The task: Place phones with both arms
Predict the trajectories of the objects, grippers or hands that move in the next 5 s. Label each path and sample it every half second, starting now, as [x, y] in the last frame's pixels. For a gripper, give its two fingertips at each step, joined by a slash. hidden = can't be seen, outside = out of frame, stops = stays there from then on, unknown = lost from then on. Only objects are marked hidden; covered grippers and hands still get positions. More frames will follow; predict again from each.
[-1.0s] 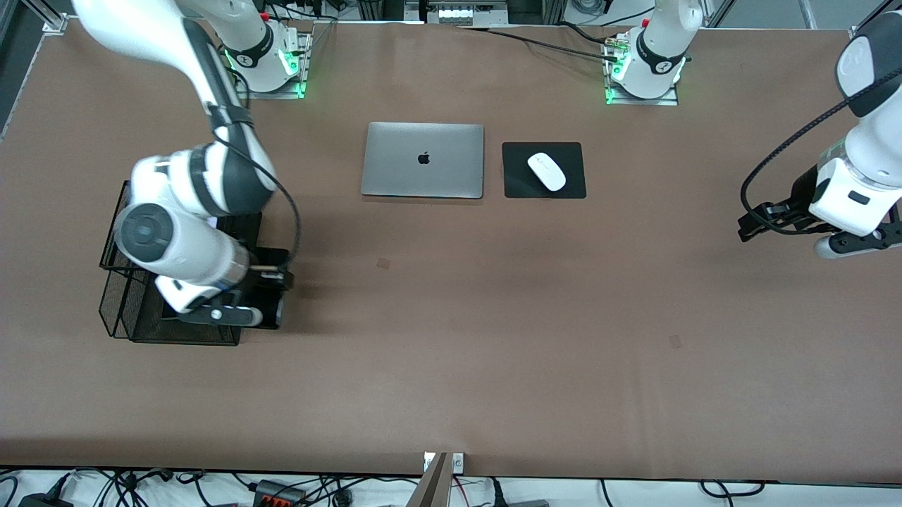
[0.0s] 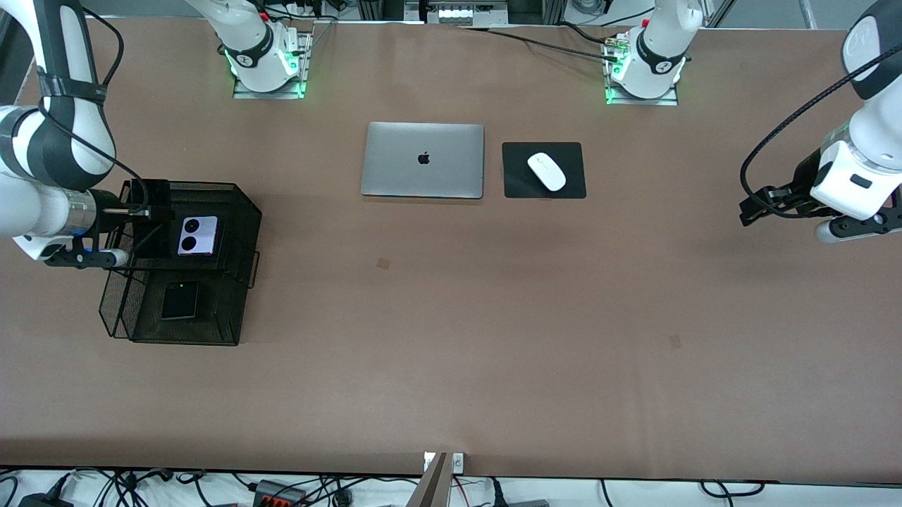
robot's left gripper: [743, 221]/[794, 212] [742, 218]/[796, 219] [742, 218]/[796, 219] [744, 218]/[798, 219] [745, 218]/[798, 219] [742, 218]/[795, 220] [742, 218]/[795, 220] [746, 227]/[799, 228] [752, 197]/[808, 200] [758, 185]/[814, 188] [754, 180]/[810, 182]
robot's right gripper: [138, 215]/[171, 215] [137, 214]/[169, 215] [132, 224]/[165, 224] [129, 229]/[169, 230] [96, 234]/[143, 235] [70, 249]/[123, 248] [50, 240]/[106, 242] [67, 226]/[121, 227] [75, 205]/[128, 205] stops

